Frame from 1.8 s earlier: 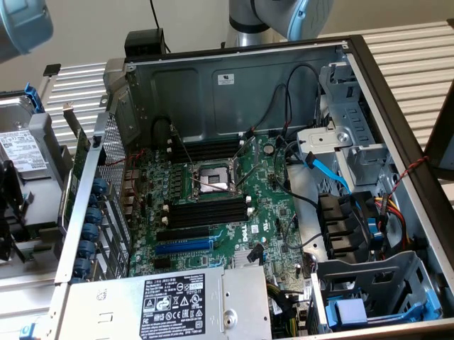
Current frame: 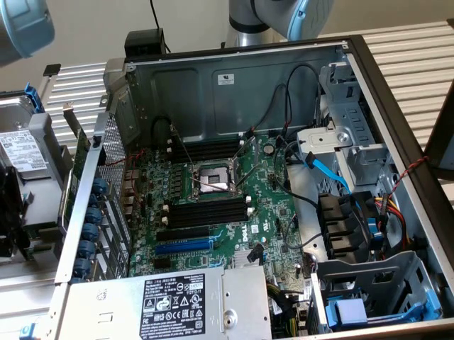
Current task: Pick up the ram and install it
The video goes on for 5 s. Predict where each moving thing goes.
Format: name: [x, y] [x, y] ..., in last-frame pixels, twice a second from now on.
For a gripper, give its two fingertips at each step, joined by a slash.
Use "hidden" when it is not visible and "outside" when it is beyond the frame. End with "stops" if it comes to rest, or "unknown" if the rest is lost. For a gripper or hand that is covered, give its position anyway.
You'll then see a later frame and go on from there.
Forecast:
green RAM stick: [8, 248] [8, 248] [8, 248] [6, 245] [4, 239] [1, 229] [0, 214] [0, 200] [0, 186] [0, 173] [1, 159]
black gripper: [25, 255]/[28, 243] [25, 253]/[27, 245] [25, 251]/[26, 246] [21, 246]/[22, 242] [14, 238]/[16, 234] [6, 227]/[8, 223] outside outside outside outside [4, 159]/[6, 154]

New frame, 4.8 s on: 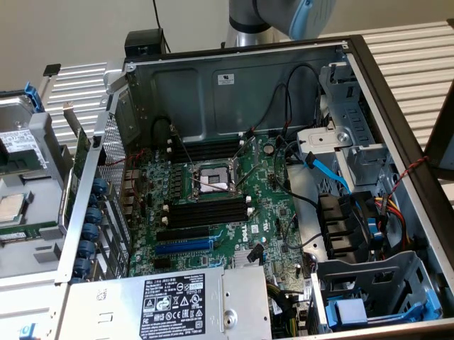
green RAM stick: [0, 164] [2, 151] [4, 138] [6, 125] [19, 121] [34, 119] [53, 116] [74, 113] [93, 110] [109, 107] [123, 104]
black gripper: [2, 164]/[4, 159] [7, 151]/[9, 147] [12, 138]/[14, 134] [17, 125]/[19, 121] [31, 120]/[32, 116] [47, 118]/[48, 114] [66, 115]/[67, 111] [87, 112]/[88, 108] [105, 109]/[106, 105] [121, 106]/[121, 102] [135, 103]/[136, 98]

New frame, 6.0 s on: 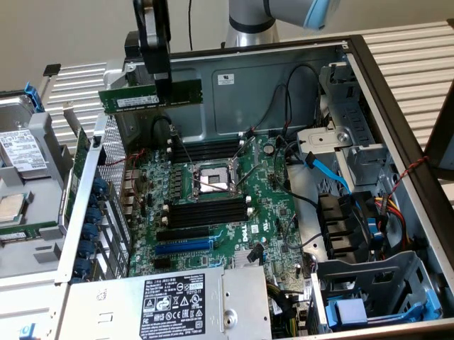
green RAM stick: [152, 97] [162, 101] [169, 105] [175, 108] [176, 110] [177, 112] [179, 117] [185, 120] [190, 123] [192, 125] [193, 130]
black gripper: [164, 96]/[165, 91] [174, 100]/[175, 96] [181, 104]/[182, 100] [188, 108]/[189, 103] [189, 109]/[190, 105] [190, 112]/[191, 107] [192, 116]/[192, 112] [198, 120]/[199, 115] [202, 122]/[203, 118] [204, 125]/[205, 120] [205, 130]/[206, 126]

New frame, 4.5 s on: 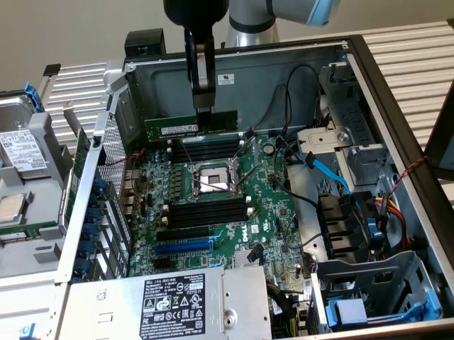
green RAM stick: [192, 125] [193, 130] [194, 135] [195, 142] [196, 148] [197, 153] [197, 155] [198, 157] [198, 160] [200, 164] [201, 168]
black gripper: [204, 125]/[205, 120] [205, 130]/[206, 126] [206, 135]/[206, 131] [207, 142]/[208, 137] [208, 148]/[208, 143] [209, 153]/[209, 149] [209, 155]/[209, 151] [210, 157]/[210, 153] [210, 160]/[210, 156] [211, 164]/[211, 160] [212, 168]/[212, 164]

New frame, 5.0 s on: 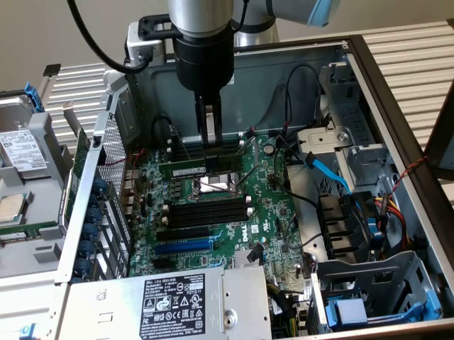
green RAM stick: [201, 168] [202, 170] [202, 172] [203, 175] [204, 176] [205, 178] [205, 181] [205, 183] stops
black gripper: [212, 168]/[212, 164] [213, 170]/[213, 166] [213, 173]/[213, 169] [214, 175]/[214, 171] [214, 177]/[214, 173] [215, 179]/[215, 175] [215, 182]/[215, 177] [216, 184]/[216, 180] stops

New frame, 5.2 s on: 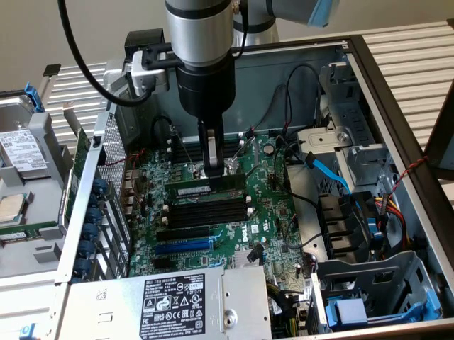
green RAM stick: [206, 187] [206, 188] [206, 189] [206, 190] [206, 191] [206, 193] [206, 194] stops
black gripper: [216, 188]/[216, 183] [216, 189]/[216, 185] [216, 190]/[216, 186] [216, 191]/[216, 186] [216, 192]/[216, 188] [216, 193]/[216, 189] [216, 195]/[216, 191] [216, 195]/[216, 191] stops

